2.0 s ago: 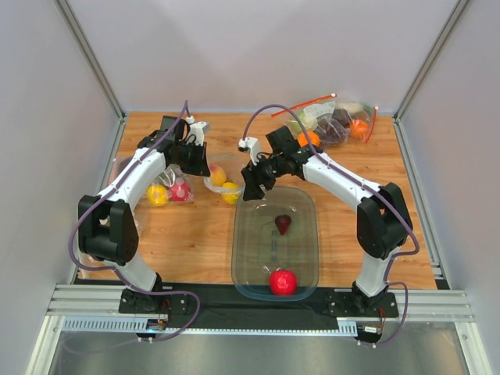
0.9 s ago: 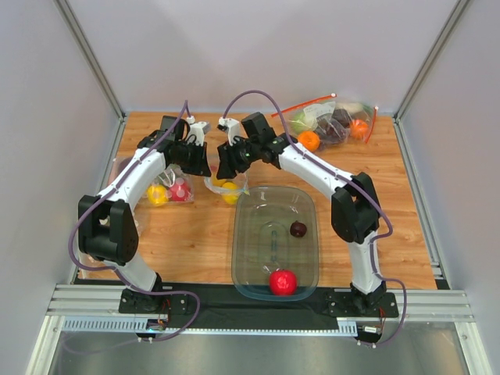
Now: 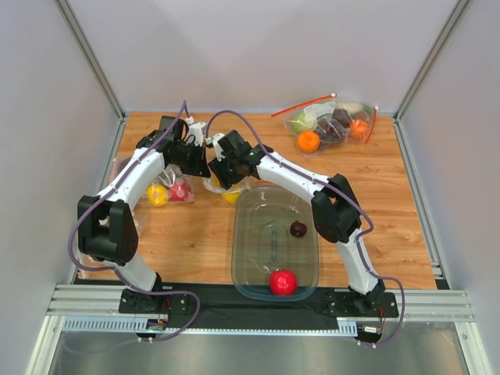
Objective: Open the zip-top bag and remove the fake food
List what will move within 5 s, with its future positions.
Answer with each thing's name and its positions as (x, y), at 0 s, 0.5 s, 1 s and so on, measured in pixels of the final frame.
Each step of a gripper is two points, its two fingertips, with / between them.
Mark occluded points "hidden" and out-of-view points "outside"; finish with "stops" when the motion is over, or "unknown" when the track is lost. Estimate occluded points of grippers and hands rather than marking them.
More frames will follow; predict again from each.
orange-pink peach: (218, 176) (219, 178) (219, 180) (216, 179) (210, 182) (210, 179) (213, 177) (211, 179) (213, 181) (218, 177) (217, 177)
robot's left gripper: (210, 176)/(210, 176) (211, 174)/(211, 174) (208, 178)/(208, 178) (207, 172)/(207, 172) (207, 171)/(207, 171) (212, 167)/(212, 167) (211, 168)/(211, 168) (212, 167)/(212, 167) (208, 172)/(208, 172) (207, 163)/(207, 163) (204, 165)/(204, 165)
robot's right gripper: (223, 186)/(232, 178) (221, 194)/(235, 184) (218, 201)/(233, 193) (224, 193)/(227, 191) (225, 187)/(229, 185) (208, 179)/(224, 174) (207, 181)/(217, 176) (216, 184)/(225, 180) (216, 191)/(231, 183) (215, 186)/(231, 179) (214, 191)/(230, 183)

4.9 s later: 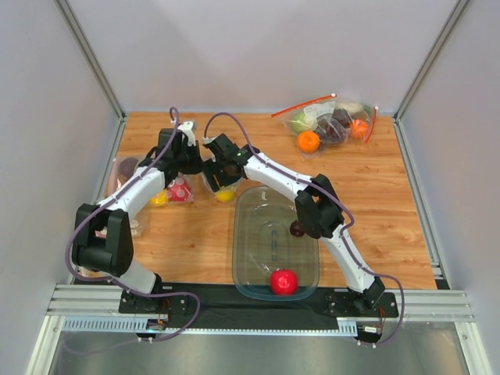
yellow lemon: (224, 191) (223, 195) (223, 193) (223, 183) (218, 182) (225, 185) (231, 188) (232, 189) (228, 188) (222, 194) (215, 197)
orange-pink peach: (217, 177) (217, 178) (217, 175) (219, 164) (221, 171) (221, 171) (221, 172) (220, 173) (210, 177) (207, 180) (208, 183)
robot's left gripper: (204, 165)/(204, 165) (203, 167)/(203, 167) (202, 168)/(202, 168) (203, 170)/(203, 170) (204, 173)/(204, 173) (205, 171)/(205, 171) (205, 175)/(205, 175) (211, 171)/(211, 171) (211, 170)/(211, 170) (210, 166)/(210, 166) (206, 169)/(206, 169)
robot's right gripper: (214, 190)/(230, 182) (216, 195)/(227, 189) (216, 189)/(228, 183) (215, 177)/(229, 172) (208, 179)/(219, 173) (206, 171)/(210, 169) (219, 168)/(225, 166) (221, 182)/(235, 175) (214, 173)/(229, 165) (217, 189)/(231, 180) (211, 198)/(226, 190)

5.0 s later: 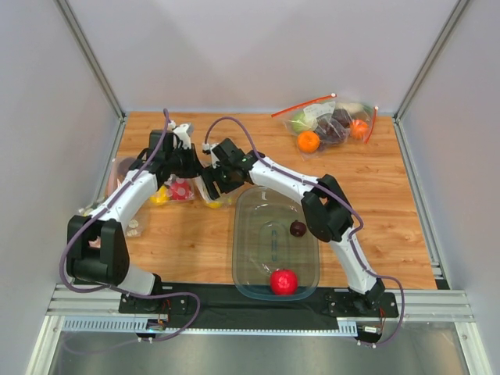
clear zip-top bag with blue seal: (216, 185) (220, 185) (230, 175) (230, 168) (225, 163) (226, 169) (227, 172) (228, 176) (230, 179) stops
yellow lemon: (214, 198) (222, 197) (227, 185) (223, 174) (219, 167) (218, 173) (218, 179) (220, 183) (222, 188) stops
orange-pink peach: (209, 183) (217, 180) (229, 165) (225, 157) (222, 152) (221, 161) (221, 164) (222, 167) (224, 172) stops
robot's left gripper: (205, 170)/(205, 170) (196, 163)/(205, 164) (202, 178)/(212, 178) (208, 178)/(219, 179) (207, 187)/(219, 188) (212, 186)/(223, 186) (215, 190)/(217, 190) (218, 194)/(218, 194) (222, 199)/(222, 199) stops
robot's right gripper: (211, 199)/(226, 191) (215, 199)/(227, 194) (224, 187)/(235, 187) (224, 173)/(232, 177) (220, 165)/(226, 170) (224, 171)/(227, 173) (226, 174)/(228, 176) (225, 172)/(233, 176) (221, 181)/(232, 183) (218, 187)/(231, 187) (210, 188)/(223, 186)

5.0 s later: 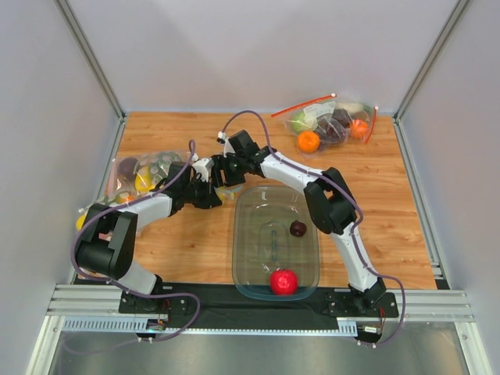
yellow lemon: (224, 191) (225, 193) (234, 184) (233, 179) (236, 168) (255, 185) (273, 210) (259, 218) (269, 214) (272, 213) (276, 213)
orange-pink peach: (224, 176) (224, 176) (223, 175) (221, 171) (219, 170) (220, 169) (220, 169) (218, 170) (214, 172) stops
robot's left gripper: (222, 203)/(222, 203) (221, 204)/(221, 204) (219, 205)/(219, 205) (215, 201)/(215, 201) (210, 197)/(210, 197) (209, 197)/(209, 197) (212, 196)/(212, 196) (212, 196)/(212, 196) (212, 197)/(212, 197) (212, 199)/(212, 199) (206, 193)/(218, 193)
robot's right gripper: (210, 189)/(223, 186) (213, 193)/(223, 189) (227, 184)/(237, 183) (228, 174)/(237, 176) (233, 165)/(242, 166) (251, 182)/(260, 181) (268, 209)/(280, 205) (265, 200)/(282, 194) (230, 171)/(244, 167) (219, 172)/(228, 171) (224, 165)/(224, 165)

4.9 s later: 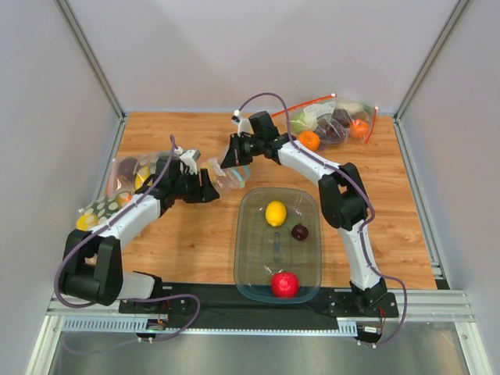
clear zip-top bag with blue seal: (228, 173) (232, 173) (238, 172) (240, 173) (241, 173) (241, 173) (244, 173) (246, 173) (246, 173) (245, 174) (242, 171)
orange-pink peach: (210, 173) (217, 173) (224, 172) (225, 173) (228, 172) (231, 171) stops
robot's left gripper: (207, 195)/(219, 195) (210, 154)/(223, 149) (203, 175)/(216, 169) (204, 173)/(216, 166) (210, 175)/(218, 169) (217, 172)/(217, 172) (219, 171)/(219, 171) (220, 173)/(220, 173) (221, 174)/(221, 174) (222, 174)/(222, 174) (225, 173)/(225, 173)
robot's right gripper: (223, 166)/(223, 166) (240, 175)/(240, 175) (242, 175)/(242, 175) (244, 177)/(244, 177) (244, 176)/(244, 176) (244, 178)/(244, 178) (245, 176)/(252, 176) (265, 160)/(272, 162) (255, 168)/(262, 169) (238, 172)/(247, 173) (232, 165)/(244, 167)

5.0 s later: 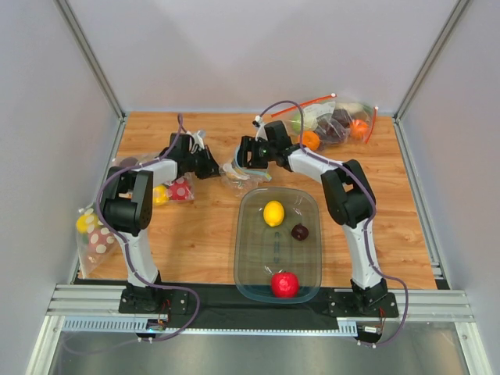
clear zip-top bag with blue seal: (242, 171) (241, 173) (241, 173) (240, 173) (240, 173) (238, 172) (235, 170) stops
orange-pink peach: (234, 170) (238, 167) (240, 166) (245, 161) (253, 150) (266, 147) (275, 199) (279, 220) (278, 252) (257, 252) (256, 237)
robot's left gripper: (226, 173)/(226, 173) (227, 174)/(227, 174) (227, 174)/(227, 174) (220, 177)/(220, 177) (217, 174)/(217, 174) (213, 173)/(213, 173) (210, 168)/(210, 168) (207, 167)/(207, 167) (199, 171)/(212, 164) (183, 154)/(202, 151) (160, 143)/(185, 142)
robot's right gripper: (231, 165)/(244, 166) (227, 170)/(243, 169) (229, 171)/(243, 170) (237, 163)/(251, 162) (248, 156)/(261, 158) (259, 147)/(272, 147) (268, 202)/(282, 197) (271, 222)/(289, 215) (277, 212)/(299, 205) (316, 159)/(339, 163) (345, 146)/(367, 154)

